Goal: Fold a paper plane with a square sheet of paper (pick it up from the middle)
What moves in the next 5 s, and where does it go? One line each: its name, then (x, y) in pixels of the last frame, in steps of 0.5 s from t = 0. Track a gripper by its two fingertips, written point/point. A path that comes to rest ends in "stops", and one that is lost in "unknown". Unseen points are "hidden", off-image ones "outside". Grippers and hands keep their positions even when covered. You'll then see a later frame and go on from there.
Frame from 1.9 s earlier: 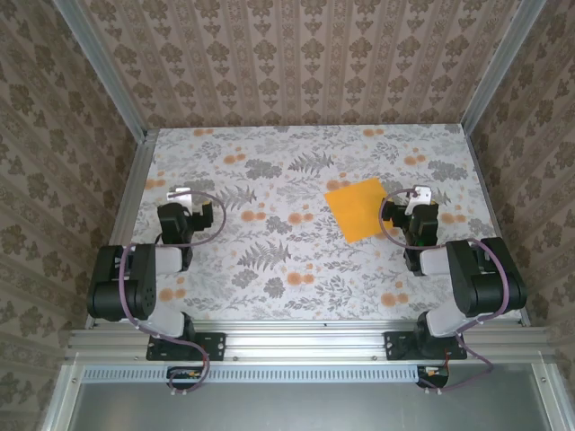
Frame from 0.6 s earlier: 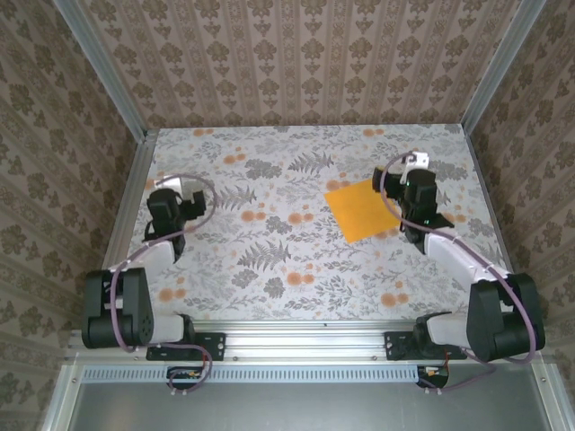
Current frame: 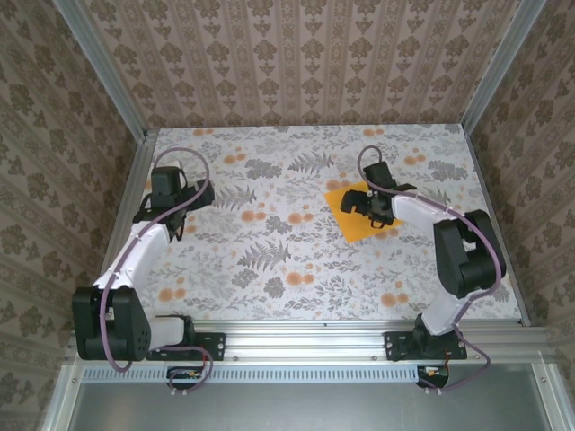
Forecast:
orange paper sheet: (362, 209) (355, 215) (349, 227) (342, 239) (339, 246) (339, 246) (339, 246) (338, 246) (331, 248) (314, 241) (296, 230)
robot's left gripper: (173, 197)/(203, 187) (188, 202)/(218, 194) (203, 204)/(232, 197) (211, 220)/(238, 209) (211, 220)/(238, 209) (211, 221)/(238, 210) (212, 221)/(239, 210) (212, 222)/(239, 210) (213, 222)/(240, 211) (228, 231)/(249, 221) (262, 234)/(277, 226)
robot's right gripper: (348, 206)/(376, 215) (327, 222)/(355, 228) (319, 251)/(350, 256) (321, 244)/(351, 238) (322, 248)/(350, 241) (323, 247)/(346, 241) (322, 244)/(349, 237) (321, 240)/(349, 232) (324, 238)/(343, 233) (303, 225)/(310, 226) (299, 225)/(305, 229)

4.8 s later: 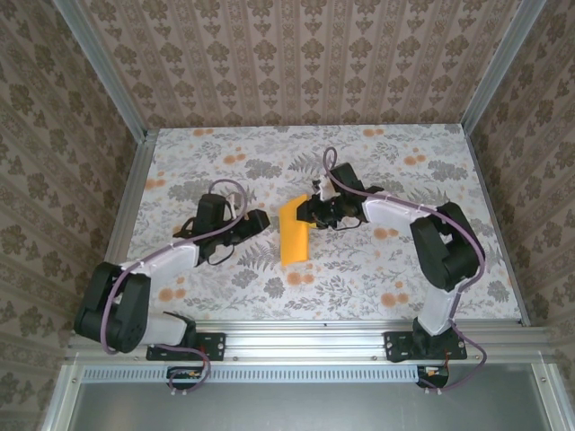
orange paper sheet: (295, 229) (299, 232) (303, 234) (302, 233) (303, 234) (310, 232) (319, 232) (327, 233) (330, 236) stops
robot's left gripper: (252, 229)/(268, 220) (271, 237)/(285, 229) (280, 244)/(293, 234) (288, 245)/(296, 236) (289, 241)/(292, 238) (293, 239)/(294, 239) (304, 234)/(304, 234) (315, 233)/(315, 233) (317, 238)/(317, 238) (304, 236)/(314, 232) (296, 232)/(307, 228)
robot's right gripper: (295, 219)/(301, 222) (304, 228)/(310, 232) (304, 225)/(311, 231) (304, 222)/(310, 229) (305, 222)/(312, 229) (312, 218)/(324, 229) (327, 224)/(346, 233) (331, 228)/(350, 236) (333, 237)/(347, 243) stops

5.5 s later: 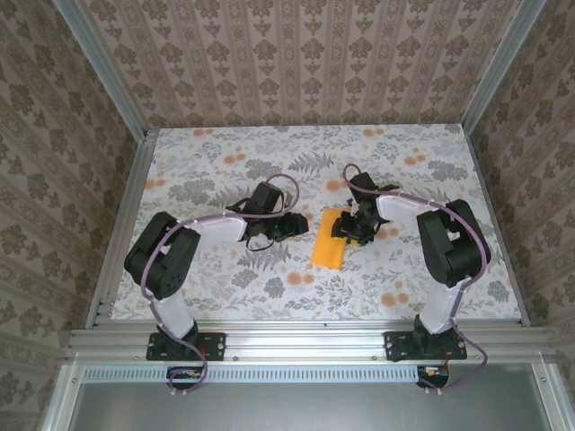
robot's left gripper: (296, 233)/(306, 229) (296, 234)/(307, 231) (299, 235)/(308, 232) (308, 236)/(313, 234) (321, 236)/(323, 236) (323, 238)/(324, 238) stops
robot's right gripper: (335, 238)/(348, 243) (336, 239)/(348, 243) (335, 239)/(348, 243) (335, 239)/(348, 244) (334, 239)/(348, 244) (334, 239)/(348, 244) (334, 239)/(348, 244) (334, 238)/(348, 243) (334, 226)/(345, 230) (331, 236)/(334, 238) (333, 238)/(337, 240)

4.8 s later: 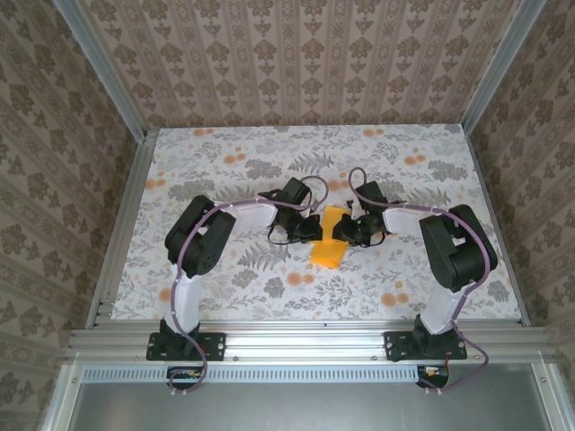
robot's right gripper: (334, 238)/(337, 240) (336, 244)/(339, 247) (330, 251)/(333, 252) (331, 258)/(334, 260) (333, 265)/(336, 266) (339, 234)/(342, 236) (341, 228)/(344, 230) (345, 220)/(348, 222) (347, 214)/(350, 217) (350, 213)/(353, 215) (340, 206)/(346, 210)

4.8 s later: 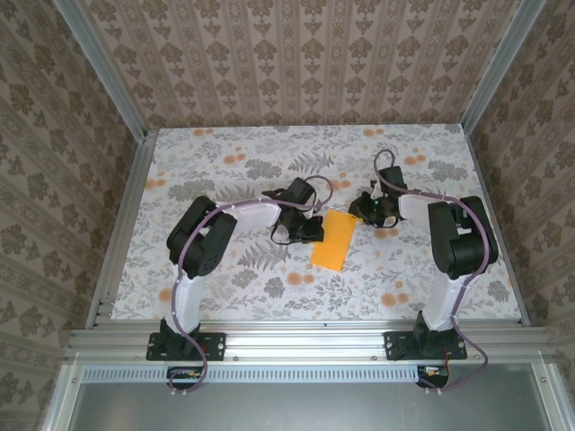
orange paper sheet: (334, 239) (319, 242) (307, 241) (297, 242) (297, 242) (297, 242) (297, 242) (297, 242) (296, 242) (296, 240) (297, 235)
robot's left gripper: (320, 241)/(320, 241) (307, 245)/(307, 244) (284, 227)/(290, 224) (287, 220)/(290, 217) (308, 213)/(309, 213) (305, 219)/(306, 219) (305, 219)/(305, 219) (305, 219)/(305, 219) (279, 198)/(287, 194) (242, 225)/(253, 218) (257, 245)/(270, 236)
robot's right gripper: (349, 213)/(352, 215) (326, 224)/(333, 228) (308, 237)/(314, 238) (302, 221)/(306, 222) (310, 227)/(311, 228) (306, 230)/(306, 231) (309, 245)/(309, 245) (311, 276)/(313, 277) (294, 223)/(300, 223) (290, 219)/(301, 219) (298, 213)/(310, 216)

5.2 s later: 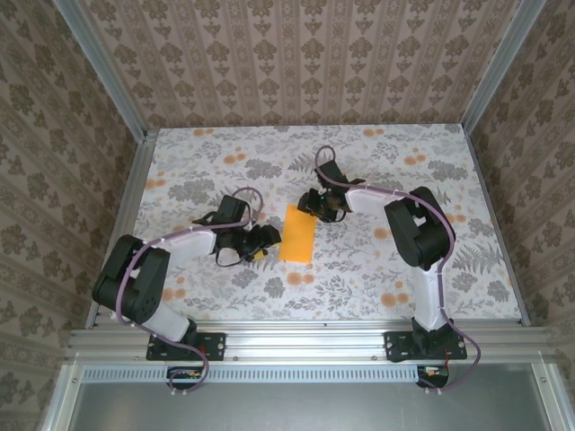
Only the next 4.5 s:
robot's left gripper: (266, 252)/(280, 242) (274, 256)/(285, 248) (283, 251)/(288, 247) (285, 247)/(293, 240) (289, 250)/(295, 246) (283, 249)/(284, 249) (281, 249)/(289, 243) (292, 237)/(301, 230) stops

